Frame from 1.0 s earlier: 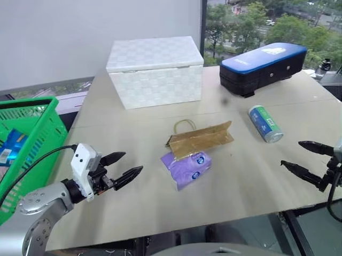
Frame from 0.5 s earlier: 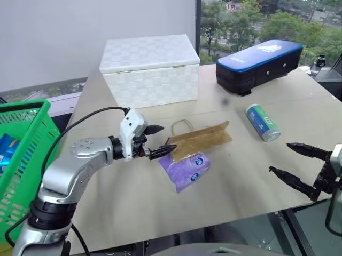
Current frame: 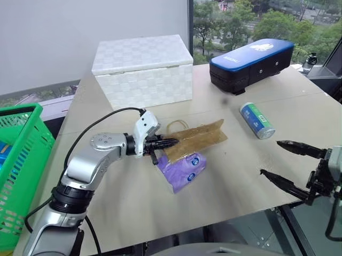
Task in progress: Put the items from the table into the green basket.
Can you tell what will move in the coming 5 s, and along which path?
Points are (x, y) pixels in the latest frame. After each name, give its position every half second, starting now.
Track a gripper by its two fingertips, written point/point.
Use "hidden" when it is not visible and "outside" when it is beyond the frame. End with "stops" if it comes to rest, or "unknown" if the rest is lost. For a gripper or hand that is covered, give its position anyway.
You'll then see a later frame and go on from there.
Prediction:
brown paper bag: (193, 140) (111, 111) (104, 126) (95, 129) (89, 130) (110, 124) (129, 117) (117, 120) (98, 127) stops
purple tissue pack: (182, 167) (183, 166) (192, 165) (187, 165) (180, 142) (22, 75) (33, 128) (12, 158) (1, 172) stops
blue and green cylindrical roll: (257, 121) (259, 122) (274, 126) (266, 123) (262, 122) (286, 134) (299, 145) (289, 135) (269, 124) (260, 124) (261, 123)
left gripper: (176, 140)/(180, 141) (103, 117)/(104, 120) (108, 127)/(128, 137) (167, 154)/(178, 167) (166, 143)/(169, 145) (11, 84)/(14, 85) (19, 83)/(25, 83) (168, 112)/(185, 126) (188, 119)/(200, 140) (187, 120)/(200, 140) (185, 121)/(199, 139)
right gripper: (276, 142)/(260, 170) (258, 130)/(244, 159) (252, 127)/(239, 156) (256, 139)/(245, 168) (255, 139)/(243, 170) (224, 94)/(216, 129) (224, 94)/(212, 124) (284, 111)/(261, 123) (297, 137)/(278, 143) (284, 138)/(265, 143) (275, 126)/(259, 136)

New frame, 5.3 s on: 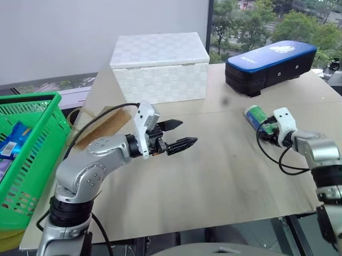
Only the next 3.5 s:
brown paper bag: (100, 126) (101, 127) (103, 126) (104, 125) (104, 125) (111, 123) (123, 118) (130, 116)
purple tissue pack: (2, 171) (2, 170) (3, 168) (3, 168) (3, 168) (12, 159) (26, 145) hidden
blue and green cylindrical roll: (262, 123) (213, 99) (196, 102) (180, 104) (161, 104) (97, 108) (48, 139) hidden
left gripper: (183, 122)/(198, 139) (194, 123)/(202, 126) (183, 106)/(189, 107) (172, 98)/(178, 97) (164, 93)/(169, 91) (96, 81)/(108, 74) (31, 79)/(55, 67) (33, 53)/(72, 56)
right gripper: (269, 119)/(255, 132) (222, 109)/(205, 118) (206, 113)/(189, 121) (205, 114)/(189, 128) (206, 114)/(192, 135) (210, 112)/(200, 139) (212, 103)/(203, 136) (223, 100)/(213, 132)

